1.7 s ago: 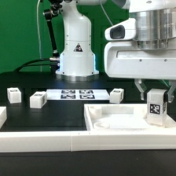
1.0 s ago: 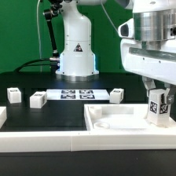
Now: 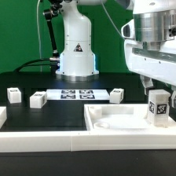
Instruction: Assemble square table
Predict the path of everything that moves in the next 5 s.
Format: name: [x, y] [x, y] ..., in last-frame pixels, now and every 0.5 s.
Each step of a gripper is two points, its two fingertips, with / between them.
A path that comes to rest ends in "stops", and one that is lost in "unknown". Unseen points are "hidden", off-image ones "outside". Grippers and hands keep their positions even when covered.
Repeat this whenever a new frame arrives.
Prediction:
gripper: [153, 96]/[174, 105] [148, 99]/outside [147, 101]/outside [146, 103]/outside [154, 102]/[167, 100] [153, 101]/[168, 100] [152, 101]/[167, 102] [152, 100]/[164, 103] [155, 100]/[164, 103] [156, 99]/[165, 104] [149, 98]/[173, 105]

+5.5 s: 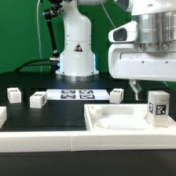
gripper: [145, 100]/outside [143, 102]/outside [143, 104]/[174, 100] [151, 103]/[166, 101] [151, 102]/[166, 102] [152, 102]/[167, 103] [156, 101]/[167, 104] [160, 101]/[168, 104] [161, 101]/[168, 105] [153, 99]/outside [147, 101]/outside

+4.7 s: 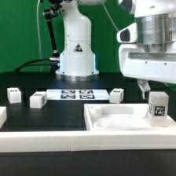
gripper: [152, 99]/outside [143, 103]/outside [141, 104]/[174, 103] [148, 104]/[167, 102] [151, 103]/[166, 103] [150, 103]/[165, 104] [153, 103]/[165, 105] [156, 102]/[164, 106] [154, 101]/[167, 108] [149, 102]/[174, 107] [146, 102]/outside

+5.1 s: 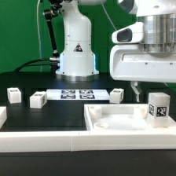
gripper: [145, 102]/outside [145, 104]/outside [147, 105]/[173, 102] [152, 104]/[166, 103] [151, 104]/[167, 104] [153, 103]/[167, 105] [156, 102]/[167, 105] [158, 102]/[165, 106] [152, 101]/[171, 107] [146, 101]/outside [145, 103]/outside

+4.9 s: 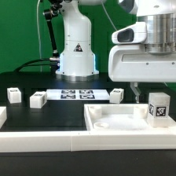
white table leg with markers: [158, 110] [158, 110] [158, 110] [158, 110] [154, 110] [150, 110] stops
white square tabletop: [125, 119] [125, 119] [125, 119] [125, 119] [122, 118] [120, 118] stops
gripper: [145, 103]/outside [144, 104]/outside [148, 105]/[169, 103] [151, 104]/[166, 103] [147, 103]/[162, 105] [142, 103]/[157, 105] [131, 89]/[164, 91] [131, 89]/[164, 91] [127, 87]/[160, 88] [121, 83]/[152, 84] [112, 88]/[140, 89]

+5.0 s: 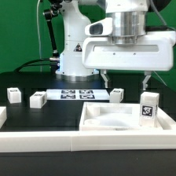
gripper: [112, 88]/[140, 89] [108, 88]/[133, 89] [102, 90]/[125, 92] [101, 91]/[123, 93] [101, 89]/[123, 91] [101, 87]/[123, 90] [101, 88]/[124, 90] [103, 90]/[125, 91] [104, 89]/[126, 91] [107, 92]/[129, 94] [106, 95]/[127, 97]

